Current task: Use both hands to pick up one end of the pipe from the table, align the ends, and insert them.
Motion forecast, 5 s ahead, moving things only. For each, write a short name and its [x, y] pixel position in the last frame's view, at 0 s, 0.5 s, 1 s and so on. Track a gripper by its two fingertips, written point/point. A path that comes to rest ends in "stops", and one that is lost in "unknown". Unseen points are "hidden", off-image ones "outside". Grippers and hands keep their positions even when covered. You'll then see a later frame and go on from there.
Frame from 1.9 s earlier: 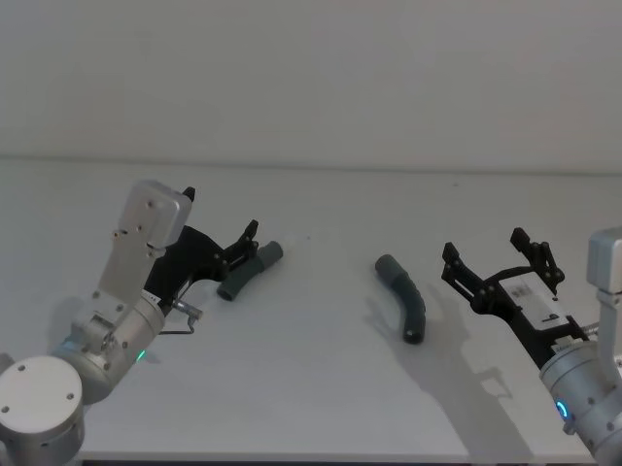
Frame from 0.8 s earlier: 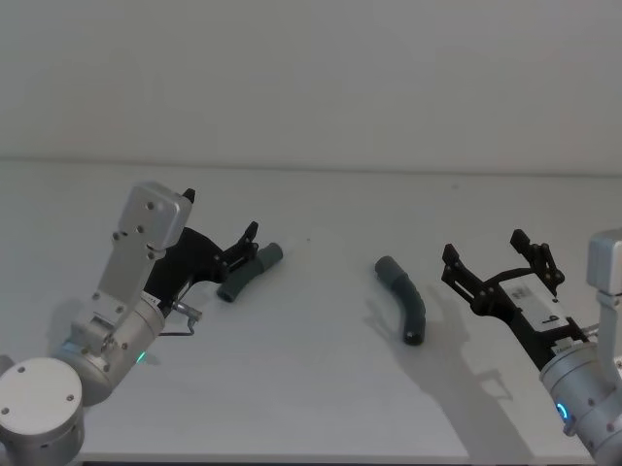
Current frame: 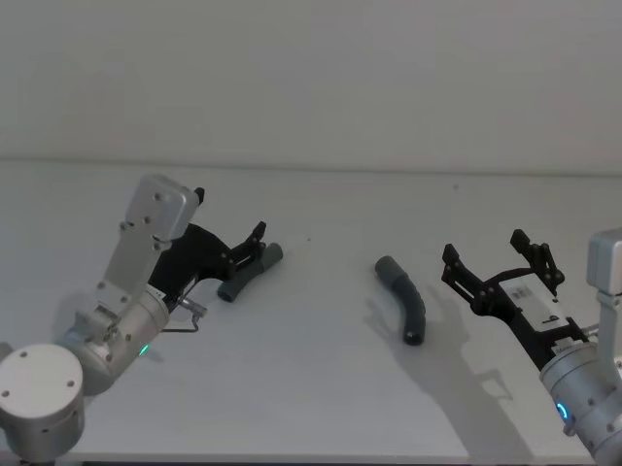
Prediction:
robot's left gripper: [202, 188]/[260, 223] [216, 199]/[269, 235] [215, 205]/[264, 240] [220, 211]/[264, 244] [226, 214]/[269, 247] [231, 219]/[272, 251] [231, 226]/[272, 258] [235, 230]/[275, 261] [238, 240]/[277, 271] [243, 248]/[276, 273] [251, 256]/[266, 267]

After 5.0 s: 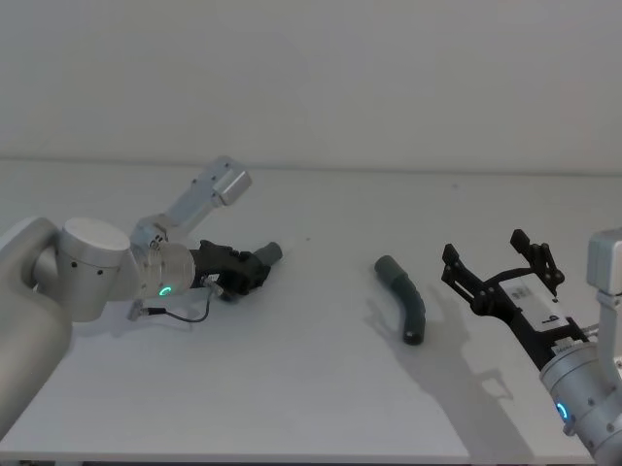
robot's right gripper: [452, 253]/[516, 238] [452, 253]/[516, 238] [431, 259]/[494, 239] [398, 278]/[454, 254] [387, 287]/[441, 263] [385, 294]/[438, 274] [383, 299]/[435, 280] [379, 306]/[430, 287] [376, 313]/[426, 294] [382, 312]/[419, 298] [393, 309]/[409, 303]

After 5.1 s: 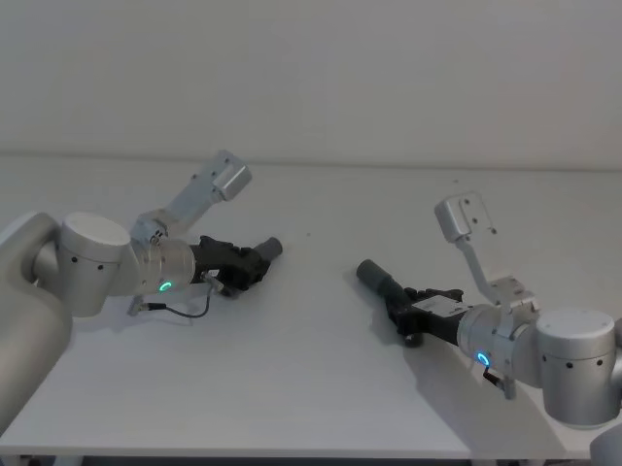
gray corrugated pipe with white connector: [256, 264] [256, 262] [261, 232] [272, 206] [283, 219] [283, 245] [287, 253] [291, 261] [296, 263] [298, 264] [301, 264]
gray corrugated pipe: [394, 299] [394, 297] [400, 274] [413, 259] [422, 284] [420, 296] [412, 297] [405, 298] [404, 295] [404, 292] [404, 289]
robot's left gripper: [252, 257]/[265, 268] [252, 255]/[265, 266] [257, 219]/[271, 232] [270, 196]/[281, 212] [281, 210]/[289, 228] [281, 234]/[285, 254] [283, 245]/[285, 265] [290, 248]/[291, 269] [294, 252]/[295, 272] [296, 253]/[296, 274] [299, 253]/[300, 274]
robot's right gripper: [394, 309]/[409, 303] [394, 307]/[408, 301] [400, 281]/[414, 274] [417, 267]/[431, 256] [428, 293]/[438, 278] [424, 304]/[433, 288] [415, 306]/[424, 290] [410, 307]/[418, 290] [409, 303]/[417, 287] stops

